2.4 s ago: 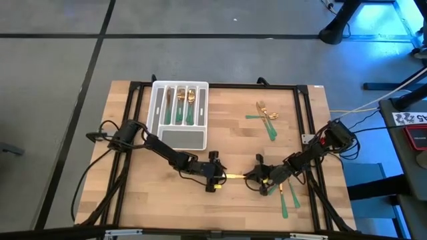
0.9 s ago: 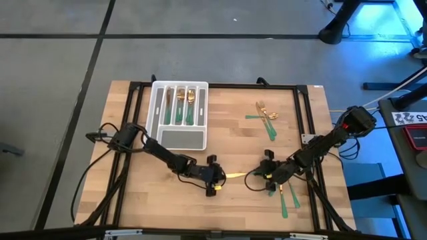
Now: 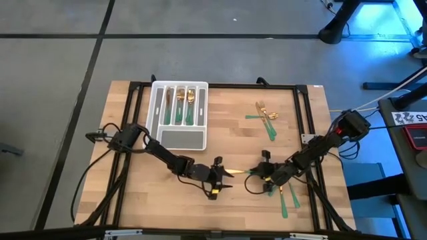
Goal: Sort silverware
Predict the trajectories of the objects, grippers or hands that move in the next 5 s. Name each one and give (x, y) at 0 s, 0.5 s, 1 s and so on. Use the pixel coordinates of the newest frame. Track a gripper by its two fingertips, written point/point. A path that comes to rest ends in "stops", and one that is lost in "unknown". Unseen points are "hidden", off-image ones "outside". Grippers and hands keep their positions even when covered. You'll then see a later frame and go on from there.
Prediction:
gold knife with green handle: (246, 172) (244, 171) (241, 170) (240, 169) (240, 169) (240, 169) (240, 175) (239, 177) (238, 181) stops
robot's left gripper: (234, 178)/(233, 187) (236, 173)/(235, 184) (235, 173)/(234, 184) (234, 169)/(234, 180) (233, 169)/(234, 180) (226, 170)/(225, 180) (221, 171)/(221, 179) (221, 177)/(221, 181) (221, 181)/(221, 182) (221, 183)/(221, 183) (218, 183)/(218, 184)
robot's right gripper: (252, 171)/(252, 170) (246, 171)/(246, 171) (242, 169)/(243, 166) (236, 173)/(237, 164) (240, 170)/(241, 167) (241, 172)/(241, 171) (240, 177)/(240, 176) (238, 181)/(238, 180) (235, 186)/(235, 185) (235, 183)/(234, 177) (238, 183)/(238, 181)

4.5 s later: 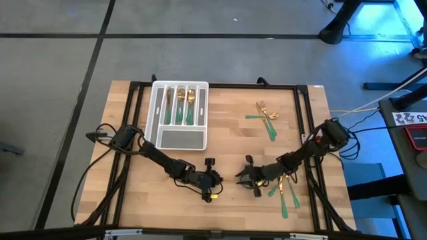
gold knife with green handle: (238, 181) (236, 183) (227, 167) (228, 163) (226, 169) (226, 172) (214, 159) (195, 136) (176, 113) (168, 104) (168, 105)
robot's left gripper: (221, 183)/(221, 183) (218, 183)/(218, 184) (208, 169)/(208, 174) (201, 161)/(203, 166) (221, 166)/(220, 176) (227, 171)/(226, 176) (227, 178)/(227, 178) (211, 148)/(211, 148) (172, 99)/(172, 99) (169, 99)/(169, 99) (170, 102)/(170, 102)
robot's right gripper: (235, 183)/(234, 177) (238, 183)/(238, 181) (228, 169)/(228, 168) (227, 162)/(227, 161) (224, 170)/(224, 170) (224, 172)/(224, 171) (222, 171)/(222, 169) (230, 159)/(232, 150) (234, 166)/(236, 157) stops

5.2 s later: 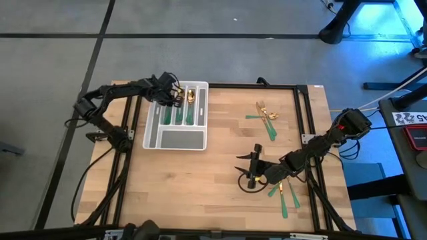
gold fork with green handle: (281, 181) (281, 181) (281, 181) (281, 181) (280, 180) (279, 176) (278, 173) (263, 170) (247, 167) (236, 163) (236, 160)
gold spoon with green handle: (292, 188) (292, 188) (292, 188) (292, 188) (293, 187) hidden (277, 167) stops
gold knife with green handle: (282, 195) (282, 195) (282, 195) (282, 195) (282, 195) (283, 193) (287, 186) stops
robot's left gripper: (171, 103)/(172, 104) (168, 95)/(174, 96) (198, 105)/(201, 111) (206, 143)/(209, 149) (203, 148)/(208, 154) (203, 147)/(207, 153) (203, 147)/(207, 153) (203, 146)/(207, 151) (211, 176)/(210, 184) (223, 158)/(224, 166) (229, 156)/(228, 166)
robot's right gripper: (234, 167)/(236, 158) (239, 167)/(241, 158) (275, 198)/(274, 189) (283, 187)/(288, 183) (278, 180)/(284, 177) (274, 170)/(276, 168) (268, 169)/(268, 169) (262, 169)/(262, 169) (241, 167)/(241, 167) (235, 163)/(235, 163) (235, 160)/(235, 160)

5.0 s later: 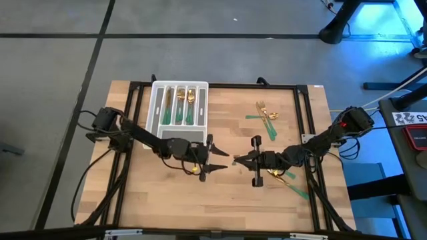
gold fork with green handle: (236, 160) (236, 159) (236, 158) (236, 156) (211, 137) (188, 117) (180, 106) stops
robot's left gripper: (229, 156)/(228, 166) (236, 155)/(234, 167) (237, 159)/(237, 163) (236, 161)/(236, 162) (223, 146)/(223, 146) (187, 124)/(187, 124) (180, 117)/(180, 117) (178, 114)/(179, 114) (180, 105)/(184, 105) (192, 139)/(194, 143) (190, 149)/(193, 152)
robot's right gripper: (235, 160)/(235, 160) (235, 158)/(235, 158) (235, 154)/(235, 154) (236, 152)/(236, 148) (244, 155)/(248, 145) (249, 166)/(252, 157) (248, 166)/(251, 157) (248, 166)/(251, 157) (260, 181)/(261, 171) (268, 166)/(272, 159) (271, 164)/(275, 157)

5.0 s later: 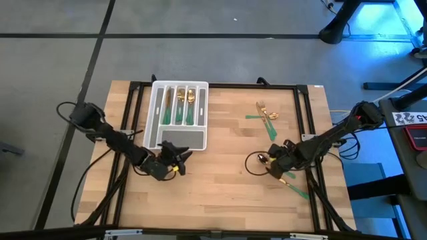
gold spoon with green handle: (277, 167) (274, 167) (264, 164) (248, 160) (234, 157) (231, 160) (228, 163) (223, 163) (195, 123) (192, 113) (190, 105)
robot's left gripper: (190, 149)/(193, 152) (190, 149)/(193, 153) (193, 149)/(195, 153) (228, 160)/(229, 167) (239, 156)/(242, 165) (239, 160)/(240, 161) (236, 164)/(236, 164) (225, 165)/(225, 165) (195, 134)/(195, 134) (182, 120)/(182, 120) (186, 121)/(186, 121)
robot's right gripper: (271, 164)/(275, 157) (270, 167)/(272, 162) (245, 152)/(245, 152) (233, 151)/(233, 151) (231, 154)/(231, 154) (231, 156)/(231, 155) (230, 159)/(230, 157) (242, 159)/(245, 151) (252, 175)/(253, 166) stops

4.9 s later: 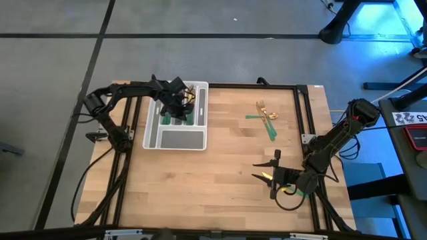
gold knife with green handle: (286, 186) (286, 186) (286, 186) (286, 186) (282, 185) (267, 180) (251, 165) (251, 161) (246, 167) (241, 172) (243, 170)
robot's left gripper: (186, 120)/(186, 120) (186, 121)/(187, 121) (185, 119)/(189, 120) (192, 109)/(195, 112) (202, 153)/(204, 159) (207, 163)/(209, 168) (208, 163)/(210, 168) (207, 163)/(209, 168) (208, 161)/(210, 166) stops
robot's right gripper: (252, 175)/(253, 166) (252, 175)/(253, 166) (252, 175)/(253, 166) (265, 190)/(264, 182) (277, 187)/(279, 180) (258, 175)/(258, 174) (234, 161)/(235, 159) (244, 165)/(248, 158) (243, 162)/(248, 157) (233, 173)/(235, 165) (239, 178)/(241, 170)

